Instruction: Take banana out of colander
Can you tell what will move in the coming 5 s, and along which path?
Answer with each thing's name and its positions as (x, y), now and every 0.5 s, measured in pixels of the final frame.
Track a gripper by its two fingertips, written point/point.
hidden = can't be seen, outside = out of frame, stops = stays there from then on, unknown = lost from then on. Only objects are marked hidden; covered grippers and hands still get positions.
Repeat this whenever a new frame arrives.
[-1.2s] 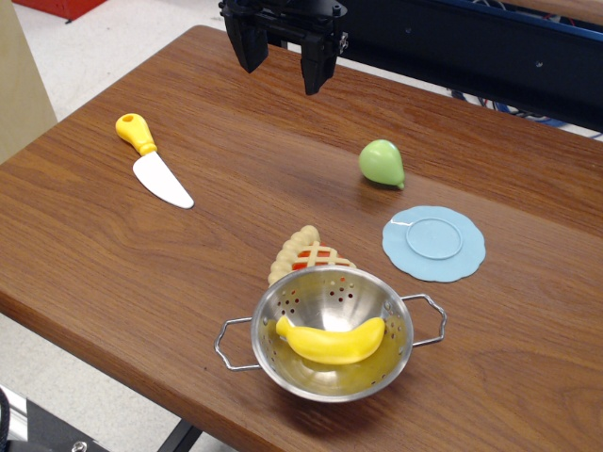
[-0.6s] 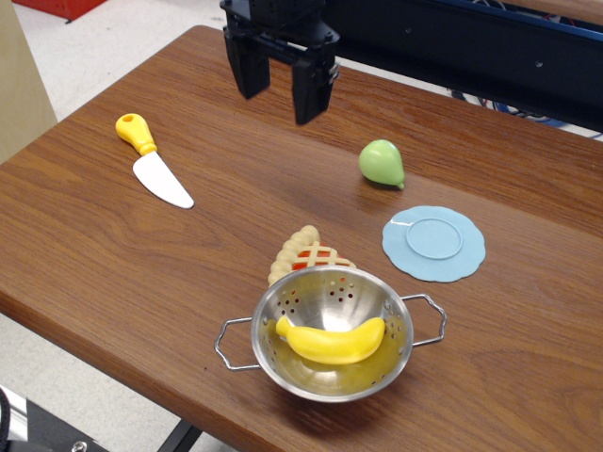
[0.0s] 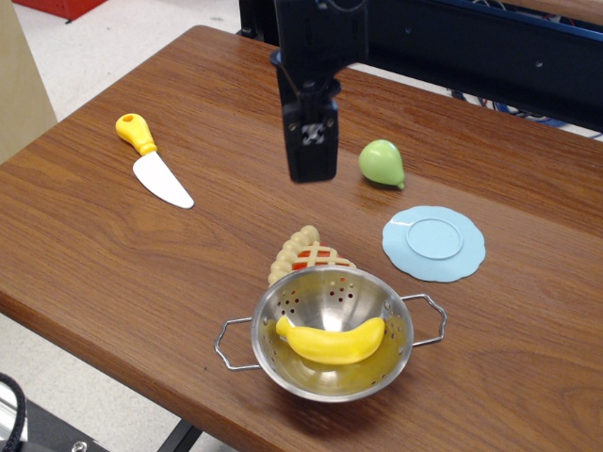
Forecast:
yellow toy banana: (332, 342) (332, 342) (332, 342) (332, 342) (335, 340) (342, 322) (346, 242) (355, 145) (313, 117) (268, 123) (245, 136)
black robot gripper: (307, 137)/(313, 181) (344, 207)/(316, 264) (341, 254)/(307, 317) (340, 289)/(305, 355) (341, 313)/(310, 379) (340, 315)/(318, 367) (339, 244)/(326, 273) (355, 151)/(346, 177) (311, 123)/(308, 146) (264, 129)/(265, 150) (242, 135)/(247, 163)

